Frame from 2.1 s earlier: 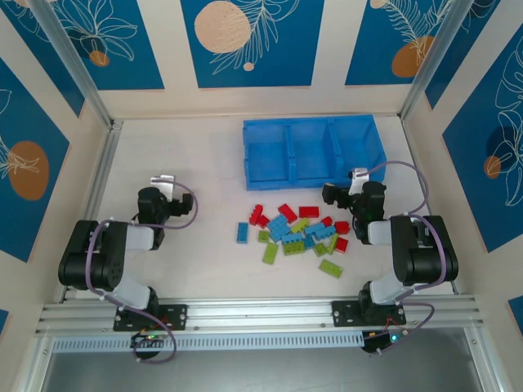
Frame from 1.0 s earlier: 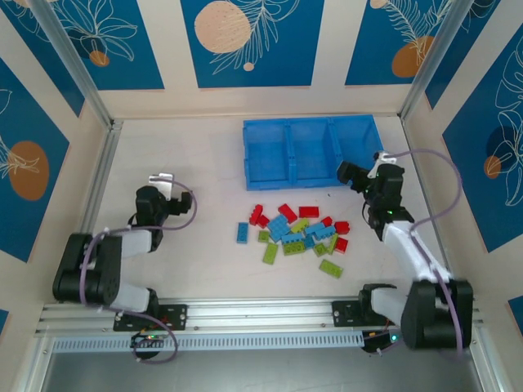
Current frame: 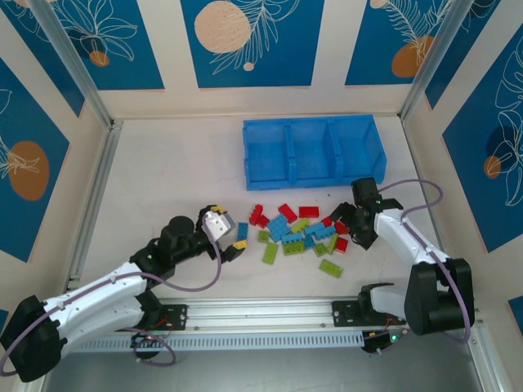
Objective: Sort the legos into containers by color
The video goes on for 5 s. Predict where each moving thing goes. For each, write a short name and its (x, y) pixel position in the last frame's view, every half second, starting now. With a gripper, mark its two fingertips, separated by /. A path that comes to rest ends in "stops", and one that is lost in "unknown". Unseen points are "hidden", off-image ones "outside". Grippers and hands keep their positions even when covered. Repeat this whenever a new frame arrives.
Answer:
red square brick: (342, 228) hidden hidden hidden (346, 142) stops
blue rectangular brick: (325, 233) (325, 233) (325, 233) (325, 233) (325, 233) (325, 233) (323, 233) (320, 233) (315, 234) (322, 234) hidden
blue rectangular brick: (314, 229) (314, 229) (314, 229) (314, 229) (314, 229) (314, 229) hidden hidden hidden hidden (320, 219)
red square brick: (341, 245) (341, 246) (341, 247) (341, 247) (341, 247) (341, 247) (341, 247) (342, 247) (345, 249) (353, 253) (355, 254)
robot's left gripper: (227, 213)/(244, 240) (226, 213)/(244, 239) (224, 211)/(242, 237) (218, 211)/(239, 236) stops
robot's right gripper: (337, 220)/(359, 239) (339, 224)/(349, 238) (356, 200)/(361, 206) (358, 138)/(366, 145) (352, 147)/(366, 158) (311, 226)/(334, 227) (313, 231)/(338, 229) (313, 229)/(331, 229) (306, 230)/(327, 234) (318, 233)/(328, 235) (332, 210)/(338, 212)

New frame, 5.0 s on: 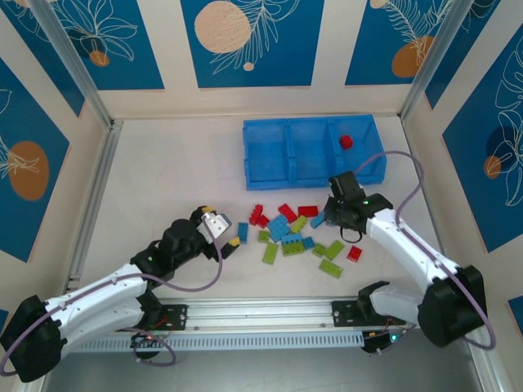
green rectangular brick: (270, 253) (270, 253) (270, 253) hidden hidden hidden hidden hidden (272, 165) stops
robot's left gripper: (216, 213)/(236, 237) (215, 213)/(236, 236) (215, 212)/(236, 236) (228, 215)/(250, 227) (256, 250)/(276, 260) (264, 256)/(272, 259) (263, 204)/(270, 206) (267, 148)/(274, 149) (254, 152)/(267, 153) (254, 229)/(265, 247) (242, 237)/(252, 261)
robot's right gripper: (332, 213)/(338, 216) (315, 143)/(321, 144) (309, 142)/(321, 146) (306, 205)/(324, 207) (307, 210)/(327, 212) (308, 210)/(328, 211) (313, 206)/(332, 209) (314, 208)/(334, 211) (322, 208)/(346, 217) (330, 206)/(350, 221) (330, 210)/(342, 218)

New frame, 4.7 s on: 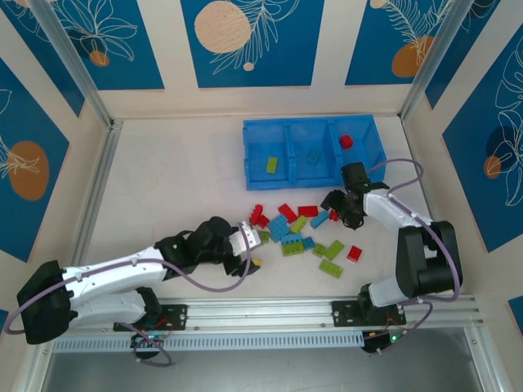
small red brick: (334, 215) (339, 211) hidden (348, 154) (351, 148) stops
blue rectangular brick: (320, 219) (320, 219) (320, 219) (320, 219) (320, 219) (319, 219) (323, 222) hidden hidden hidden (304, 163)
robot's left gripper: (251, 240)/(259, 261) (237, 231)/(249, 256) (228, 225)/(244, 251) (223, 221)/(241, 247) (220, 219)/(240, 246) (220, 220)/(240, 247) (225, 224)/(243, 252) (227, 225)/(244, 254) (223, 224)/(241, 251) (220, 222)/(239, 248) (234, 214)/(259, 233)
robot's right gripper: (328, 208)/(346, 220) (333, 211)/(341, 217) (354, 182)/(360, 188) (352, 138)/(362, 147) (347, 165)/(360, 176) (313, 216)/(331, 224) (315, 221)/(324, 225) (316, 198)/(323, 201) (310, 145)/(317, 147) (310, 147)/(324, 150) (301, 208)/(320, 211)

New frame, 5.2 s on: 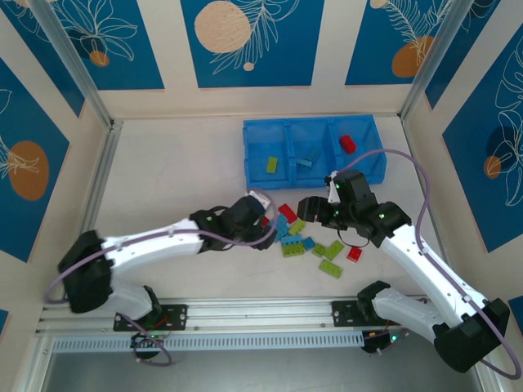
red rectangular brick: hidden hidden hidden (307, 210) hidden hidden hidden hidden hidden hidden (350, 152)
robot's left gripper: (248, 220)/(270, 233) (255, 234)/(270, 241) (259, 237)/(267, 241) (260, 174)/(268, 176) (264, 147)/(277, 153) (262, 180)/(275, 192) (237, 225)/(250, 252) (233, 224)/(249, 253) (230, 223)/(246, 253) (225, 220)/(243, 249) (223, 220)/(242, 248)
robot's right gripper: (300, 210)/(318, 214) (298, 210)/(316, 215) (298, 210)/(317, 215) (302, 207)/(320, 213) (307, 209)/(325, 216) (308, 214)/(329, 221) (296, 212)/(320, 213) (299, 210)/(318, 210) (311, 198)/(329, 201) (354, 146)/(367, 157) (345, 136)/(362, 154)

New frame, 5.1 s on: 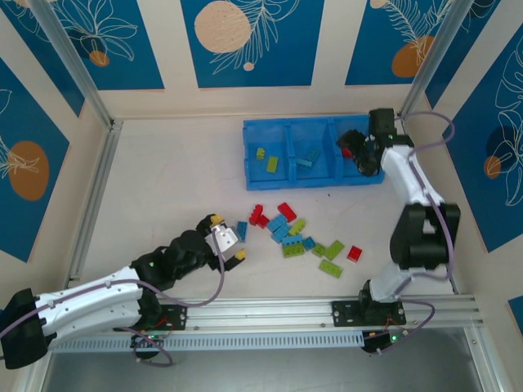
blue rectangular brick: (241, 231) (241, 231) hidden hidden hidden hidden hidden (320, 163) stops
robot's left gripper: (223, 221)/(242, 248) (217, 211)/(242, 228) (236, 229)/(252, 236) (246, 230)/(253, 234) (307, 164)/(315, 169) (314, 147)/(325, 155) (269, 176)/(280, 187) (223, 222)/(237, 242) (214, 220)/(234, 248) stops
robot's right gripper: (341, 146)/(359, 165) (308, 200)/(329, 207) (286, 224)/(311, 226) (290, 219)/(315, 221) (315, 207)/(340, 214) (322, 214)/(347, 222) (307, 217)/(334, 222) (278, 205)/(304, 205) (280, 209)/(296, 208) (301, 196)/(310, 195) (358, 135)/(366, 138)

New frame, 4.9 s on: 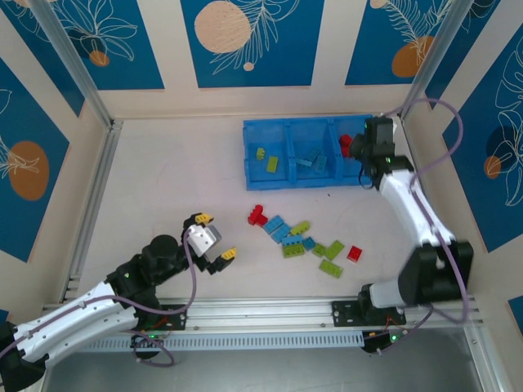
green rectangular brick: (300, 229) (300, 229) (300, 229) (300, 229) (300, 229) (302, 229) hidden (266, 158) stops
robot's left gripper: (213, 220)/(234, 247) (211, 218)/(232, 244) (217, 221)/(238, 245) (229, 218)/(249, 242) (224, 221)/(243, 247) (223, 221)/(243, 246) (220, 220)/(240, 245) (218, 222)/(238, 247) (215, 218)/(239, 238) (258, 230)/(282, 237) (276, 254)/(306, 252)
robot's right gripper: (358, 143)/(366, 147) (351, 128)/(367, 137) (328, 153)/(346, 163) (292, 219)/(320, 225) (292, 224)/(308, 232) (303, 217)/(308, 220) (263, 147)/(269, 146) (259, 137)/(278, 135) (300, 204)/(323, 204) (325, 209)/(348, 218) (330, 211)/(350, 222)

